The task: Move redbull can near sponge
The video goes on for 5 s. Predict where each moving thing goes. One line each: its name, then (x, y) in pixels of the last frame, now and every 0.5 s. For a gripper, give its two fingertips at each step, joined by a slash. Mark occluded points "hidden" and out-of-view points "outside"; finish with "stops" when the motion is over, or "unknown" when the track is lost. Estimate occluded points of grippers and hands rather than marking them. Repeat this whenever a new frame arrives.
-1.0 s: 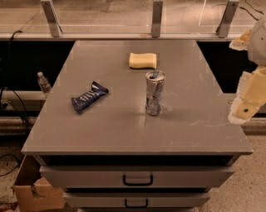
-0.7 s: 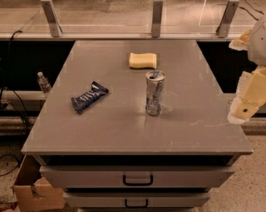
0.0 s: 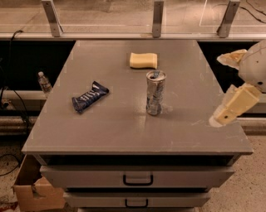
silver Red Bull can: (155, 93) (155, 93) (155, 93) (155, 93) (155, 93) (150, 94) (146, 95) (151, 90) (168, 79) (166, 73) (160, 60)
robot gripper with yellow fingers: (218, 59)/(212, 123) (200, 60)/(194, 118) (182, 60)/(175, 113) (169, 63)/(163, 113) (158, 68)/(153, 110) (152, 76)/(146, 101) (148, 78)/(143, 96) (154, 74)/(147, 92) (170, 64)/(163, 80) (168, 59)/(161, 74) (162, 46)/(155, 58)

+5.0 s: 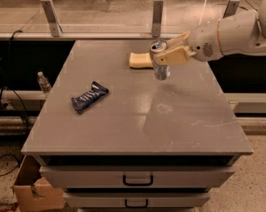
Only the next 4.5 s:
silver Red Bull can: (160, 60) (167, 54) (169, 53) (168, 55) (166, 58) (165, 59) (163, 59) (162, 59) stops
robot gripper with yellow fingers: (162, 46)/(155, 58) (166, 42)/(159, 49) (168, 42)/(161, 46) (167, 43)/(160, 46) (165, 45)/(159, 48) (164, 46)/(158, 50) (162, 46)/(157, 50) (161, 46)/(155, 50) (158, 45)/(151, 51) (159, 44)/(149, 52)

